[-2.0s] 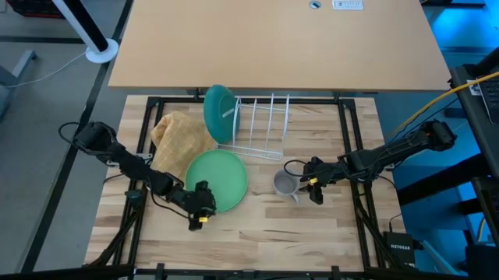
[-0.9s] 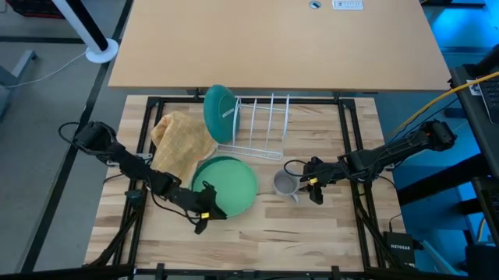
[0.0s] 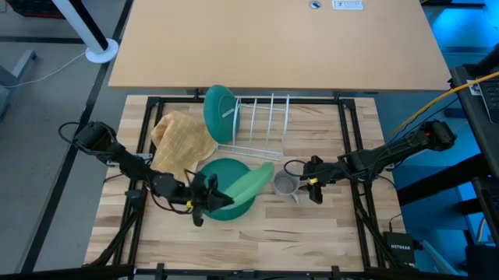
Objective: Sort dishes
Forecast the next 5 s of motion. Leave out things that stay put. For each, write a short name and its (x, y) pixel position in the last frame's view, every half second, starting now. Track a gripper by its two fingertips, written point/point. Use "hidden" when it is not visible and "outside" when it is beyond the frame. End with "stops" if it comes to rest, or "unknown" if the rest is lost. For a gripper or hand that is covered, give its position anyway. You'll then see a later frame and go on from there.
light green plate: (246, 186) (239, 153) (236, 128) (238, 117) (242, 118) (243, 116) (244, 114) (239, 116) (238, 117) (240, 115) (242, 114)
robot's left gripper: (234, 201)/(234, 201) (228, 178)/(228, 178) (231, 152)/(231, 152) (234, 137)/(234, 137) (233, 137)/(233, 137) (240, 133)/(240, 133) (239, 125)/(239, 125) (236, 123)/(236, 123) (233, 121)/(234, 122) (232, 120)/(235, 122) (243, 111)/(245, 114)
robot's right gripper: (299, 189)/(299, 180) (296, 188)/(296, 179) (293, 181)/(293, 170) (290, 159)/(293, 149) (293, 138)/(300, 129) (289, 129)/(296, 121) (286, 137)/(291, 129) (283, 143)/(288, 134) stops

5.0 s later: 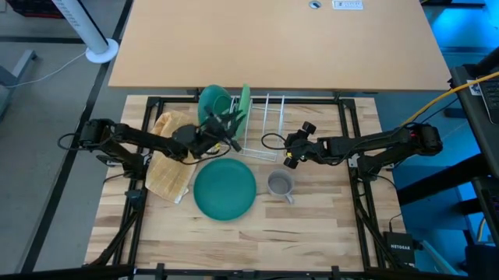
light green plate: (242, 114) (241, 114) (241, 114) (241, 114) (240, 114) (240, 115) (240, 116) (240, 116) (238, 115) (234, 115) (230, 114)
robot's left gripper: (243, 111)/(245, 114) (246, 91)/(252, 97) (238, 103)/(245, 107) (240, 103)/(242, 104) (240, 104)/(240, 104) (228, 99)/(228, 99) (248, 107)/(248, 107) (242, 104)/(243, 104) (239, 102)/(239, 102) (233, 101)/(233, 101) (233, 101)/(233, 101)
robot's right gripper: (285, 144)/(289, 135) (283, 148)/(287, 139) (283, 149)/(287, 141) (283, 149)/(287, 141) (283, 149)/(287, 141) (283, 149)/(287, 141) (282, 149)/(286, 140) (282, 149)/(287, 140) (280, 139)/(286, 131) (272, 133)/(279, 126) (269, 132)/(275, 124)

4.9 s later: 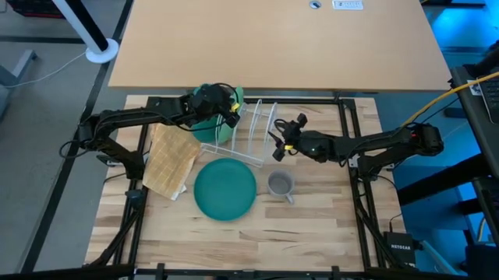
robot's left gripper: (233, 100)/(233, 101) (233, 101)/(233, 101) (233, 101)/(233, 101) (234, 102)/(234, 102) (227, 104)/(227, 104) (212, 115)/(212, 115) (214, 115)/(214, 115) (215, 128)/(215, 128) (216, 186)/(216, 186) (220, 205)/(221, 211) (223, 213)/(223, 221)
robot's right gripper: (268, 131)/(274, 123) (263, 142)/(268, 132) (261, 136)/(268, 128) (270, 126)/(278, 120) (271, 126)/(280, 120) (272, 126)/(280, 120) (272, 126)/(280, 120) (272, 126)/(280, 120) (269, 131)/(277, 124) (267, 138)/(274, 130) (266, 150)/(272, 142)

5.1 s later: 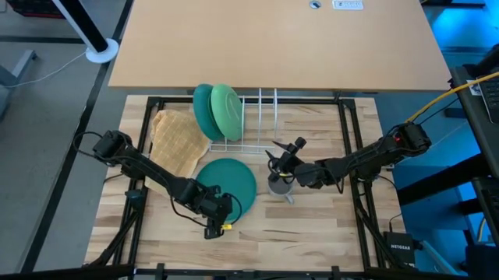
teal plate: (225, 189) (225, 189) (225, 189) (225, 188) (226, 188) (226, 189) (228, 189) (230, 190) (229, 192) (237, 170) (246, 141)
robot's left gripper: (224, 214)/(224, 221) (223, 218)/(224, 225) (225, 216)/(225, 224) (225, 216)/(225, 221) (226, 218)/(226, 219) (228, 220)/(228, 220) (228, 220)/(228, 220) (230, 220)/(230, 220) (230, 217)/(230, 217) (235, 200)/(235, 200) (247, 168)/(247, 168)
robot's right gripper: (266, 150)/(272, 142) (266, 149)/(273, 141) (267, 149)/(273, 141) (267, 149)/(274, 140) (267, 149)/(274, 140) (267, 149)/(274, 140) (267, 149)/(274, 140) (267, 149)/(274, 140) (272, 143)/(279, 135) (280, 135)/(288, 127) (292, 124)/(302, 117)

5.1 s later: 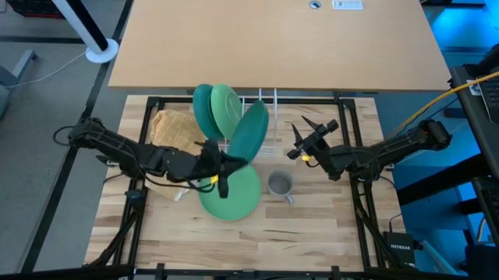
teal plate: (248, 135) (246, 113) (246, 110) (253, 115) (254, 114) (253, 112) (252, 110) (252, 116) stops
robot's left gripper: (247, 160)/(247, 160) (249, 133)/(249, 133) (248, 128)/(248, 128) (251, 133)/(251, 133) (257, 136)/(257, 136) (256, 126)/(256, 126) (252, 121)/(252, 121) (249, 122)/(250, 122) (251, 117)/(252, 118) (252, 98)/(252, 98) (251, 108)/(252, 109)
robot's right gripper: (292, 124)/(302, 117) (292, 124)/(302, 117) (292, 125)/(302, 117) (292, 125)/(301, 117) (292, 125)/(301, 117) (292, 125)/(301, 118) (292, 125)/(301, 118) (292, 125)/(301, 118) (292, 126)/(301, 119) (286, 130)/(295, 122) (285, 132)/(293, 124)

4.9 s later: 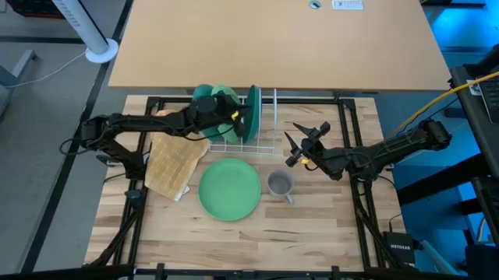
robot's left gripper: (252, 107)/(252, 107) (251, 107)/(254, 112) (252, 102)/(255, 109) (258, 99)/(261, 106) (254, 95)/(256, 101) (247, 94)/(249, 99) (239, 102)/(241, 107) (251, 98)/(253, 102) (257, 106)/(259, 110) (252, 102)/(254, 106) (243, 107)/(245, 110)

